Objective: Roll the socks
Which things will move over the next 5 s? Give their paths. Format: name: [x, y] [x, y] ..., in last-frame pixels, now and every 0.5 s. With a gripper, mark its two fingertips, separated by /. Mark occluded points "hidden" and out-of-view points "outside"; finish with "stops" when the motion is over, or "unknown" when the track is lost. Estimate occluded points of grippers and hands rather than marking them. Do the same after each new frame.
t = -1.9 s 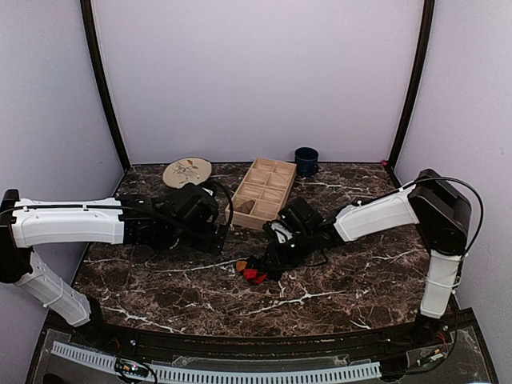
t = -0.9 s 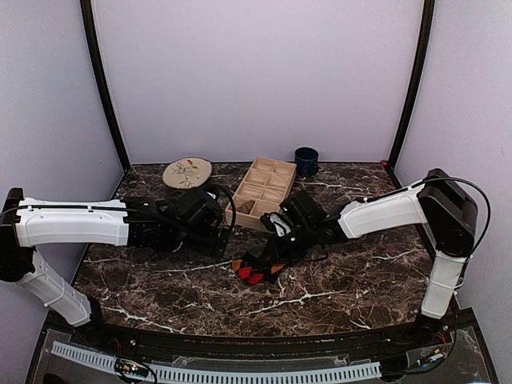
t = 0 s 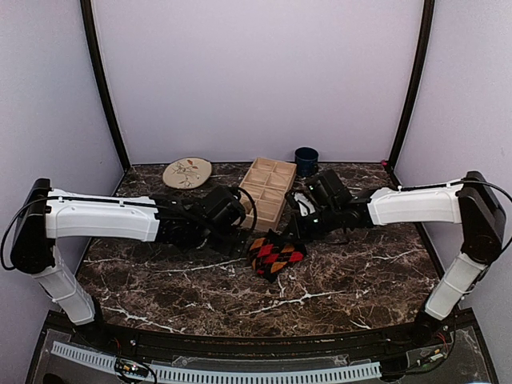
black, red and orange argyle socks: [275, 254] [280, 257] stops
left gripper: [242, 257]/[249, 243] [260, 260]/[267, 246] [266, 262]/[273, 249] [267, 264]/[274, 252] [266, 266]/[274, 254] [269, 276]/[278, 262] stops
right gripper: [282, 236]/[291, 242] [296, 243]/[304, 250] [300, 242]/[308, 250] [305, 242]/[311, 250] [306, 245]/[313, 253] [306, 245]/[313, 253] [306, 242]/[313, 250] [300, 237]/[309, 243] [289, 239]/[300, 246] [286, 244]/[294, 253] [282, 249]/[287, 259]

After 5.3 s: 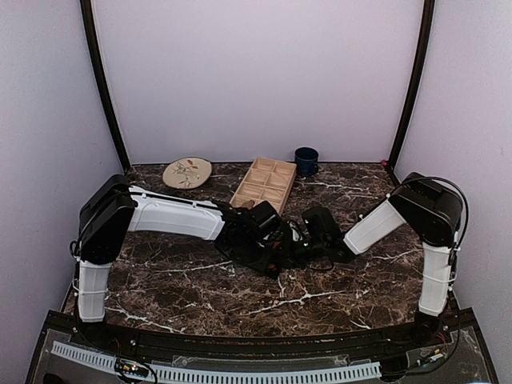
left gripper: [271, 274]/[278, 266] [271, 270]/[277, 262] [270, 268]/[277, 259] [270, 267]/[277, 258] [269, 265]/[276, 256] [267, 260]/[273, 250] [259, 258]/[264, 248] [242, 259]/[248, 251] [236, 258]/[243, 251] stops
right gripper: [280, 251]/[284, 263] [283, 244]/[289, 255] [289, 239]/[295, 250] [295, 237]/[301, 248] [296, 237]/[304, 248] [295, 239]/[303, 249] [288, 249]/[298, 260] [273, 270]/[285, 285] [267, 273]/[280, 288] stops

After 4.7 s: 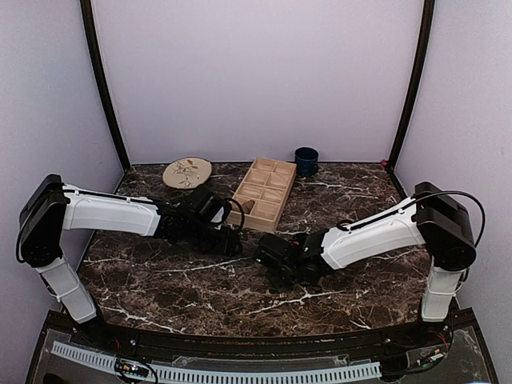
black, red and orange argyle socks: [286, 257] [286, 257] [284, 261] [286, 263] [289, 262] [293, 263] [295, 263] [297, 263] [297, 261] stops
left gripper: [235, 256]/[242, 249] [235, 258]/[242, 250] [240, 259]/[248, 251] [245, 263]/[256, 255] [253, 268]/[267, 259] [262, 269]/[274, 261] [267, 272]/[279, 264] [269, 275]/[281, 267] [273, 271]/[284, 263] stops
right gripper: [268, 274]/[281, 289] [270, 272]/[282, 286] [272, 272]/[283, 286] [275, 272]/[284, 284] [275, 267]/[281, 278] [279, 272]/[285, 281] [282, 274]/[288, 283] stops

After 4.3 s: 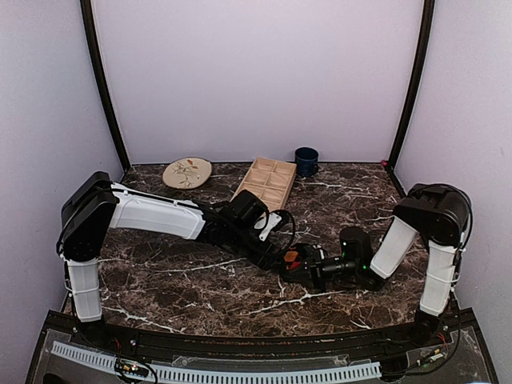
black, red and orange argyle socks: [297, 260] [296, 259] [296, 258] [298, 255] [302, 252] [304, 250] [306, 247] [308, 246] [309, 245] [309, 246] hidden
left gripper: [274, 270]/[285, 262] [274, 270]/[285, 262] [278, 272]/[287, 264] [279, 269]/[289, 262] [284, 264]/[293, 257] [285, 260]/[294, 254] [290, 258]/[298, 251] [293, 255]/[300, 248] [295, 253]/[302, 245] stops
right gripper: [284, 272]/[290, 282] [284, 271]/[290, 281] [286, 269]/[291, 278] [287, 267]/[293, 277] [291, 265]/[296, 275] [291, 263]/[298, 273] [294, 260]/[302, 270] [304, 247]/[310, 259] [309, 242]/[316, 256] [302, 258]/[316, 275] [301, 266]/[312, 280]

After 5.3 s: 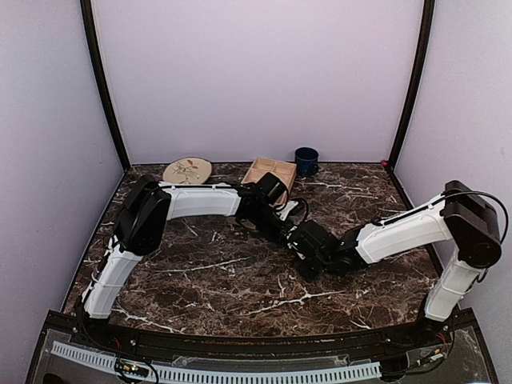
black, red and orange argyle socks: hidden hidden [298, 248] [300, 249] [305, 249] [308, 253] [300, 257] [287, 262] [275, 266] stops
left gripper: [290, 249]/[298, 241] [287, 247]/[295, 239] [286, 246]/[293, 238] [287, 245]/[294, 237] [289, 244]/[295, 237] [278, 251]/[285, 245] [265, 260]/[273, 254] [261, 269]/[270, 261] [259, 278]/[268, 268] stops
right gripper: [298, 266]/[309, 280] [292, 263]/[303, 278] [287, 260]/[297, 276] [290, 259]/[300, 275] [297, 258]/[307, 274] [301, 261]/[311, 278] [292, 266]/[302, 282] [281, 270]/[291, 283] [270, 274]/[279, 283] stops

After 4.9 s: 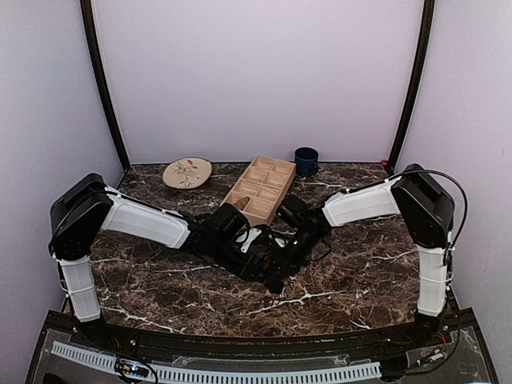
right gripper: [269, 273]/[278, 283] [270, 273]/[278, 283] [269, 272]/[279, 282] [276, 266]/[285, 277] [286, 257]/[293, 271] [291, 260]/[301, 274] [294, 271]/[308, 286] [279, 296]/[298, 310] [269, 297]/[289, 311] stops

